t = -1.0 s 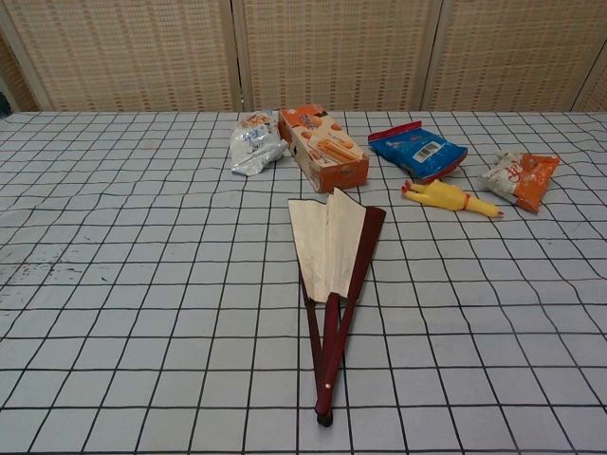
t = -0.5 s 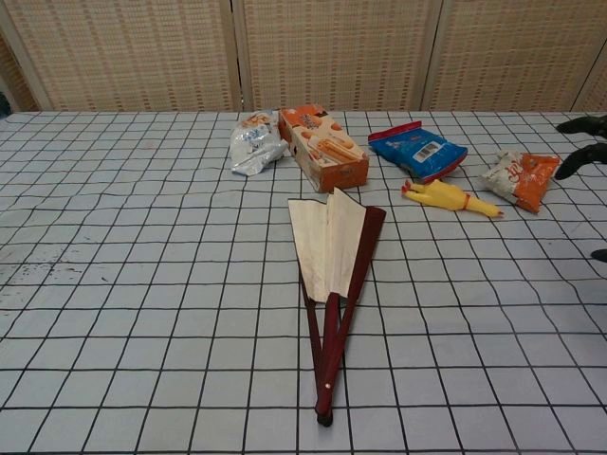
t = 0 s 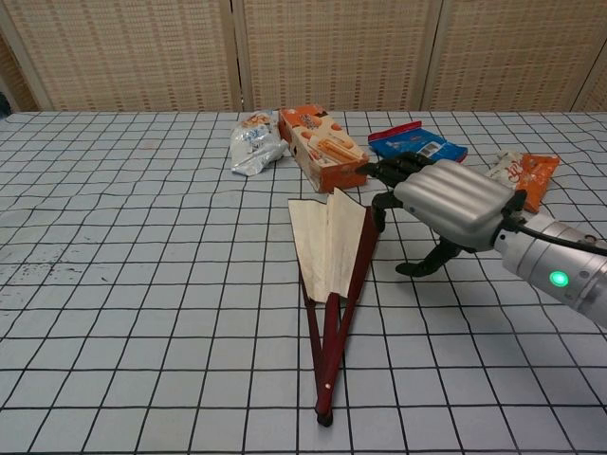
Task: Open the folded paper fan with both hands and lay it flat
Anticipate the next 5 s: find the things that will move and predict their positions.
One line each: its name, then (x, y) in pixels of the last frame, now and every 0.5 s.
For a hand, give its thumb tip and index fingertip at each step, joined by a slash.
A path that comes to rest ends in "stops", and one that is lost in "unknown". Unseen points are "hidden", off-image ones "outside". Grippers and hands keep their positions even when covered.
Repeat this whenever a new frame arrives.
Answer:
folding paper fan with dark red ribs: (334, 270) (322, 271) (318, 251) (263, 200) (194, 100) (168, 85) (148, 95) (154, 98) (166, 99) (183, 120) (212, 155)
left robot hand: outside outside outside outside (37, 217)/(46, 208) (109, 165)/(109, 149) (149, 149)/(137, 140) (137, 143)/(122, 133) (123, 136)/(108, 125) outside outside
right robot hand: (396, 269)/(380, 230) (349, 272)/(342, 254) (338, 230)/(332, 224) (298, 154)/(293, 138) (243, 69)/(248, 46) (215, 57)/(222, 39) (193, 67)/(201, 50) (195, 63)/(203, 43) (221, 52)/(227, 32) (272, 64)/(274, 44) (326, 117)/(323, 101)

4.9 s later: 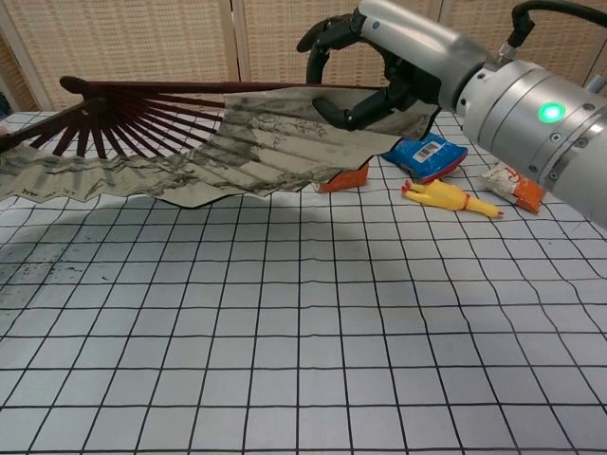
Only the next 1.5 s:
folding paper fan with dark red ribs: (204, 142) (245, 209) (283, 245) (293, 270)
left robot hand: outside (1, 220)/(9, 157) (14, 254)/(21, 189) outside
right robot hand: (314, 102)/(313, 84) (372, 174)/(365, 168) (433, 252)/(420, 190) (556, 249)/(508, 173)

